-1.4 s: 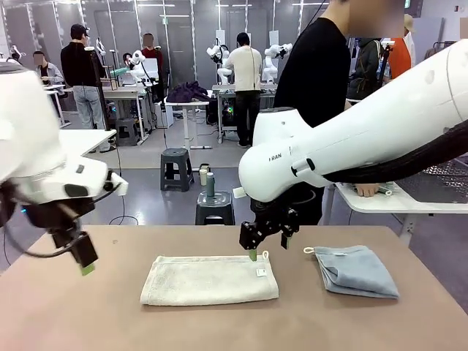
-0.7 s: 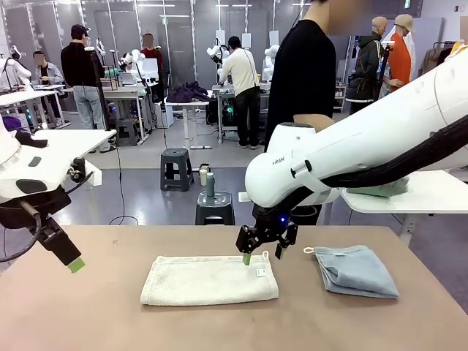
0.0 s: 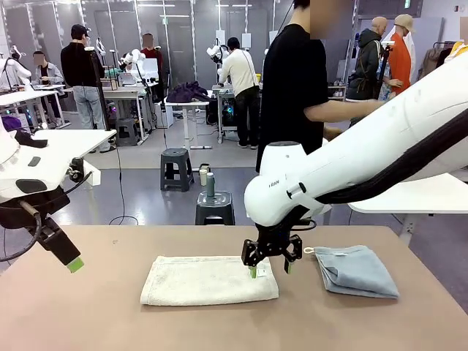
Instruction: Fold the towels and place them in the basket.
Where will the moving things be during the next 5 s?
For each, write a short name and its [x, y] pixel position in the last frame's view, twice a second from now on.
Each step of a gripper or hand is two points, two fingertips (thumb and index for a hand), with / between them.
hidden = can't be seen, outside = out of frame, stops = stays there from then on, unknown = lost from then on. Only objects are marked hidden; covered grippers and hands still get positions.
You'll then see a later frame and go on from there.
white towel: [210, 280] [210, 280] [210, 280] [211, 280] [213, 280] [215, 280] [230, 277] [238, 274] [227, 276] [222, 279] [221, 279]
hand on the left: [388, 101]/[395, 107] [355, 135]/[359, 142] [321, 168]/[322, 178] [302, 190]/[301, 200] [303, 192]/[301, 202] [304, 194]/[301, 204] [299, 193]/[296, 204] [281, 190]/[277, 199] [251, 183]/[247, 193] [225, 181]/[221, 191] [201, 187]/[198, 197]
hand on the right: [346, 132]/[350, 138] [346, 131]/[350, 138] [346, 131]/[349, 137] [347, 131]/[349, 137] outside outside outside outside outside [288, 175]/[290, 184] [274, 183]/[276, 193]
robot's right gripper: [286, 273]/[254, 276] [285, 279]/[253, 280] [287, 282]/[256, 282] [280, 286]/[262, 286] [270, 285]/[266, 285] [268, 283]/[267, 283] [284, 263]/[283, 263] [279, 238]/[277, 238] [240, 245]/[239, 246] [220, 255]/[219, 256] [212, 263]/[206, 264]

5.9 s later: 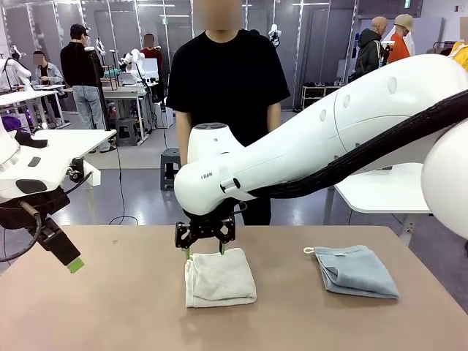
hand on the left: [194, 192]/[190, 203] [216, 190]/[213, 200] [232, 188]/[229, 198] [225, 190]/[221, 199] [217, 193]/[214, 201] stops
hand on the right: [268, 184]/[271, 193] [290, 186]/[291, 196] [303, 191]/[301, 199] [297, 194]/[295, 201] [287, 195]/[286, 202] [285, 196]/[284, 203] [288, 197]/[287, 203] stops
robot's right gripper: [218, 253]/[190, 256] [221, 253]/[187, 256] [220, 253]/[187, 256] [220, 253]/[187, 256] [220, 243]/[185, 244] [252, 247]/[220, 234] [262, 272]/[235, 253] [259, 276]/[234, 257] [257, 276]/[232, 257] [254, 277]/[229, 260] [250, 279]/[225, 262]

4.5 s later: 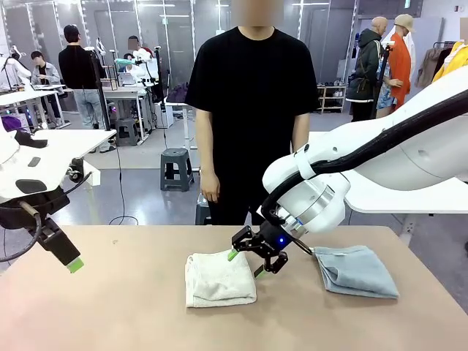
white towel: [220, 279] [220, 279] [220, 279] [214, 279] [211, 279] [213, 277] [234, 263] [279, 238] [317, 222] [334, 238] [344, 252]
hand on the left: [219, 197]/[216, 203] [218, 196]/[215, 202] [217, 196]/[214, 202] [219, 196]/[216, 202] [219, 196]/[217, 202] [219, 196]/[216, 202] [217, 195]/[214, 201] [216, 195]/[213, 201] [218, 195]/[215, 201] [222, 196]/[219, 203] [230, 194]/[227, 200]
robot's right gripper: [254, 277]/[229, 260] [250, 279]/[225, 262] [242, 283]/[220, 268] [237, 280]/[226, 272] [231, 277]/[230, 276] [231, 277]/[230, 276] [244, 247]/[242, 247] [280, 209]/[279, 209] [318, 200]/[317, 200] [337, 218]/[335, 218] [355, 239]/[353, 239]

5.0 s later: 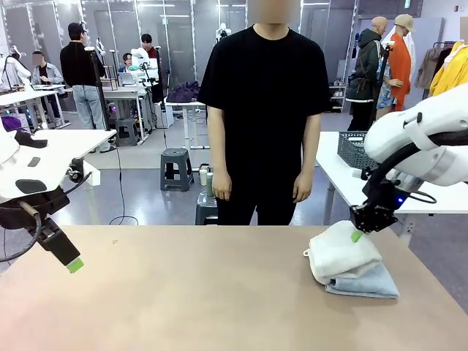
white towel: [344, 252] [347, 256] [350, 260] [354, 263] [354, 263] [354, 263] [352, 260] [348, 254] [346, 237] [356, 176] [365, 115]
blue towel: [355, 272] [355, 272] [355, 272] [355, 272] [355, 272] [355, 272] [353, 270] [349, 266] [348, 250] [357, 186] [366, 123]
hand on the left: [230, 194]/[227, 200] [234, 196]/[231, 203] [237, 198]/[234, 205] [240, 200]/[237, 207] [226, 216]/[224, 222] [231, 221]/[228, 228] [260, 225]/[252, 235] [300, 231]/[287, 244] [334, 225]/[319, 241] [346, 178]/[335, 190] [358, 130]/[352, 138]
hand on the right: [294, 197]/[294, 203] [298, 197]/[298, 203] [302, 197]/[303, 203] [306, 197]/[307, 203] [294, 204]/[294, 211] [302, 205]/[302, 212] [310, 203]/[309, 210] [313, 199]/[311, 205] [319, 188]/[316, 194] [337, 150]/[336, 156] [356, 112]/[355, 118]
robot's left gripper: [77, 267]/[55, 243] [77, 267]/[55, 243] [77, 267]/[55, 243] [77, 267]/[55, 243] [77, 267]/[55, 243] [77, 267]/[55, 243] [77, 267]/[55, 243] [78, 261]/[56, 237] [50, 177]/[26, 169] outside outside
robot's right gripper: [355, 239]/[353, 239] [376, 256]/[370, 256] [391, 251]/[371, 252] [390, 240]/[360, 243] [390, 240]/[360, 243] [390, 240]/[360, 243] [390, 240]/[360, 243] [390, 235]/[360, 238] [405, 192]/[378, 191] [434, 173]/[421, 159] [463, 184]/outside

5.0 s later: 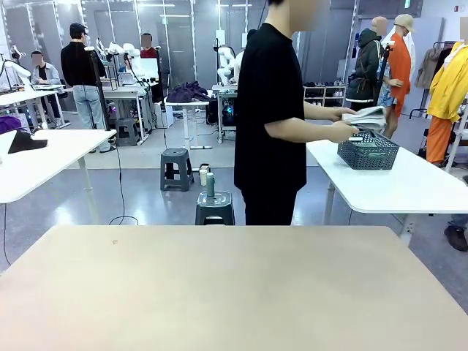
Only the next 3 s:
white towel: [365, 115] [367, 125] [368, 136] [369, 143] stops
blue towel: [366, 123] [367, 133] [368, 143] [369, 149] stops
hand on the left: [358, 130]/[352, 138] [347, 151]/[341, 159] [335, 172]/[329, 180] [325, 186]/[319, 193] [318, 187]/[312, 194] [310, 189]/[304, 195] [306, 189]/[299, 196]
robot's right gripper: [463, 184]/outside outside stops

